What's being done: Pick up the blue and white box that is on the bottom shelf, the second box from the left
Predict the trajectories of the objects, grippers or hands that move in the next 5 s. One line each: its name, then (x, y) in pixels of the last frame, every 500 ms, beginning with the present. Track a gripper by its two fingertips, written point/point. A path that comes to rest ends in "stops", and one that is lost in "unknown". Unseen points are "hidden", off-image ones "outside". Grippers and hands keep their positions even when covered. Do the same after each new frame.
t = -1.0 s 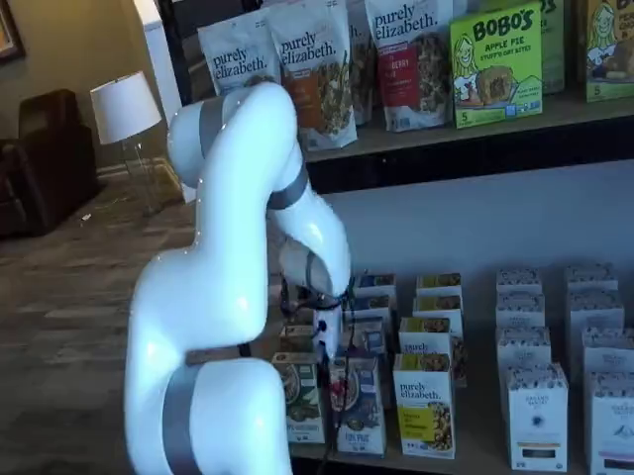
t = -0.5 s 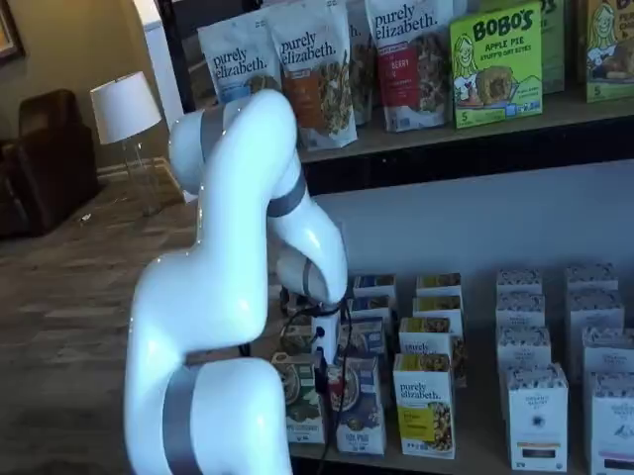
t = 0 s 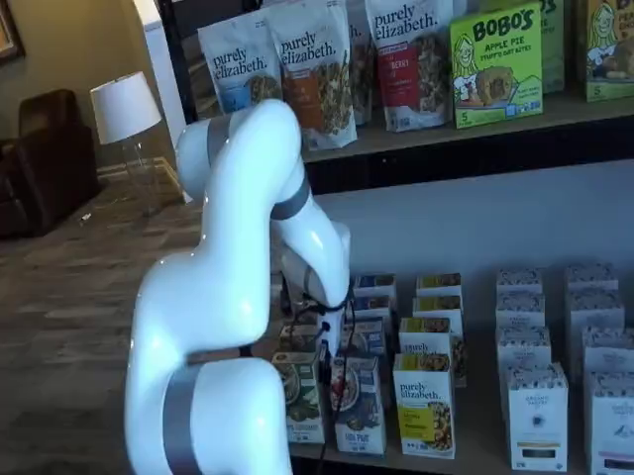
gripper: (325, 378)/(334, 347) (333, 371)/(341, 341) (339, 373)/(346, 345) (340, 384)/(347, 356) (341, 390)/(348, 364) (341, 397)/(348, 369) (341, 396)/(347, 374) (341, 398)/(347, 376) (341, 399)/(347, 377) (341, 399)/(346, 380) (339, 404)/(344, 385)

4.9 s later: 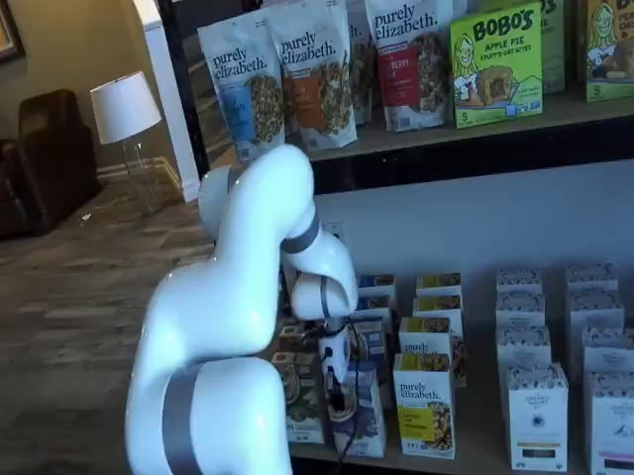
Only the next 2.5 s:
blue and white box: (356, 411) (348, 424) (341, 427) (333, 429) (327, 420) (320, 411)
gripper: (340, 403)/(344, 384) (336, 407)/(341, 387) (330, 409)/(336, 390) (321, 409)/(328, 390) (314, 401)/(320, 381) (309, 390)/(316, 370)

